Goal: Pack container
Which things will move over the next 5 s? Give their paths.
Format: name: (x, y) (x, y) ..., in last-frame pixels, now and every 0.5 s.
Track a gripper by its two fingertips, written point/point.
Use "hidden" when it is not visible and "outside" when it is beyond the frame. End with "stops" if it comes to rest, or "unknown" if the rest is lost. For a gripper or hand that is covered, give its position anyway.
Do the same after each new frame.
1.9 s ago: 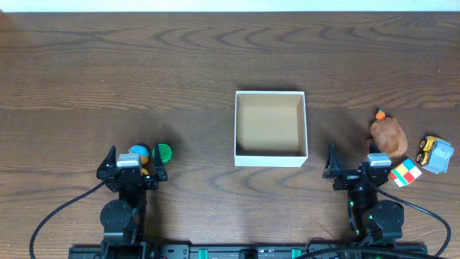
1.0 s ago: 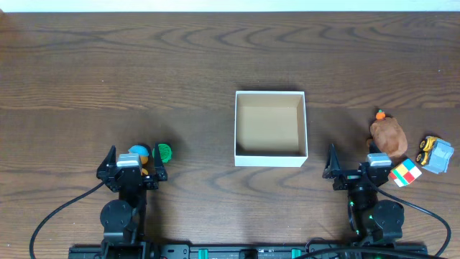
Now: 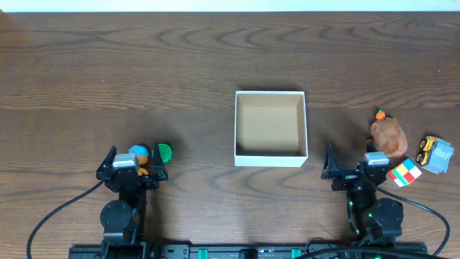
white open cardboard box: (271, 128) (271, 128) (271, 128) (270, 128) (266, 128) (261, 128) (258, 129) (256, 129) (255, 129) stops
robot's right gripper: (329, 147)/(366, 144) (334, 125)/(374, 122) (331, 112)/(353, 111) (325, 124)/(326, 124) (300, 125)/(303, 124) (295, 122)/(298, 122) (295, 123)/(297, 122) (292, 123)/(295, 123) (290, 123)/(294, 123) stops

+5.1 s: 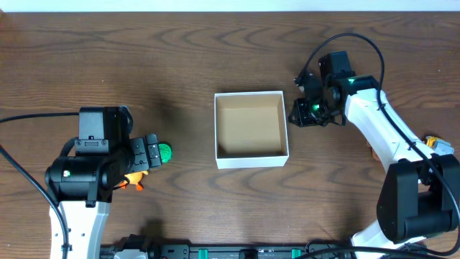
yellow and blue toy truck: (435, 154) (435, 154) (435, 154) (435, 154) (435, 154) (435, 154) (433, 154) (431, 153) (430, 153) (425, 117) (329, 103)
robot's right gripper: (291, 120)/(296, 119) (381, 82)/(418, 99) (448, 136)/outside (444, 133)/outside (426, 145)/(458, 164) (420, 145)/(449, 161) (423, 144)/(444, 156) (426, 145)/(441, 155) (426, 145)/(441, 154) (434, 117)/(449, 126) (321, 95)/(339, 95)

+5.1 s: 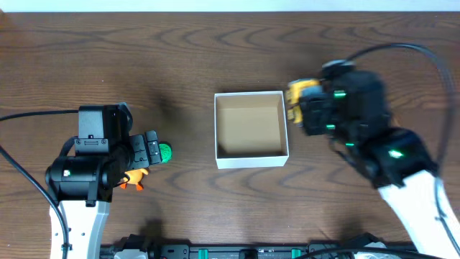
yellow and blue toy truck: (305, 102) (267, 120) (265, 122) (268, 125) stops
brown plush capybara with orange on its head: (387, 137) (387, 137) (387, 137) (387, 137) (387, 137) (387, 137) (387, 137) (387, 137) (387, 137) (387, 137) (372, 120)
robot's right gripper: (299, 102)/(316, 101) (260, 118)/(276, 119) (258, 115)/(273, 116) (255, 113)/(280, 115) (252, 108)/(276, 109) (356, 93)/(393, 115) (402, 146)/(425, 179) (386, 125)/(415, 145) (377, 132)/(411, 143) (384, 134)/(404, 140) (394, 136)/(394, 136)

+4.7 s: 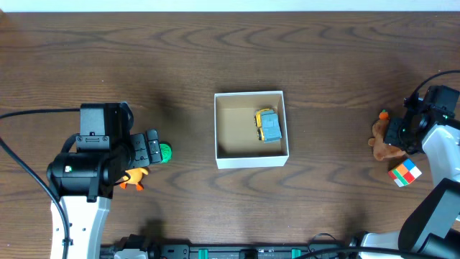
brown plush capybara with orange on its head: (387, 137) (362, 108) (320, 89) (247, 116) (241, 122) stops
robot's right gripper: (388, 135)/(401, 139) (391, 131)/(392, 131) (315, 83)/(316, 83) (254, 115)/(254, 115) (244, 120)/(245, 121) (233, 115)/(251, 122) (233, 114)/(254, 120) (349, 82)/(383, 108) (428, 139)/(445, 176) (408, 155)/(428, 185) (397, 153)/(421, 181)

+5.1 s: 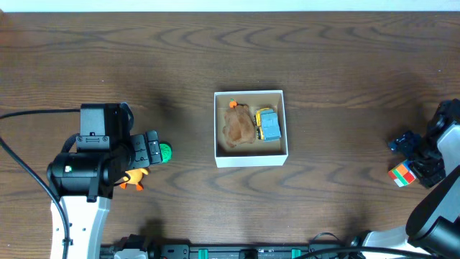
multicoloured puzzle cube: (405, 173) (405, 173) (402, 171) (399, 171) (387, 145) (310, 126) hidden hidden (260, 148) stops
robot's right gripper: (396, 154)/(419, 181) (390, 158)/(413, 184) (394, 162)/(409, 180) (393, 165)/(405, 179) (385, 151)/(398, 163) (299, 118)/(316, 116) (263, 134)/(280, 131) (266, 141)/(283, 141) (262, 141)/(287, 142) (266, 116)/(292, 115) (377, 93)/(413, 117)

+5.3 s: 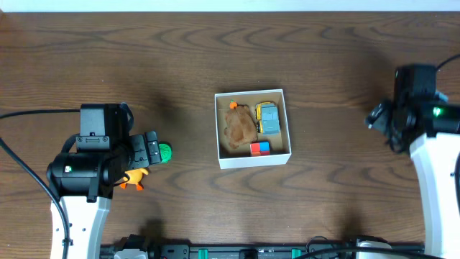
yellow toy duck with blue cap: (134, 168) (134, 168) (134, 168) (134, 168) (134, 168) (134, 168) (141, 146) (147, 123) (164, 108) (221, 121) (255, 129)
robot's left gripper: (113, 150)/(153, 144) (111, 150)/(152, 144) (99, 153)/(140, 142) (103, 151)/(139, 139) (116, 179)/(150, 169) (119, 179)/(148, 170) (125, 182)/(145, 175) (133, 175)/(134, 175) (178, 112)/(179, 112) (241, 126)/(242, 126) (243, 142)/(244, 142)
robot's right gripper: (381, 121)/(415, 146) (366, 146)/(402, 165) (346, 151)/(381, 166) stops

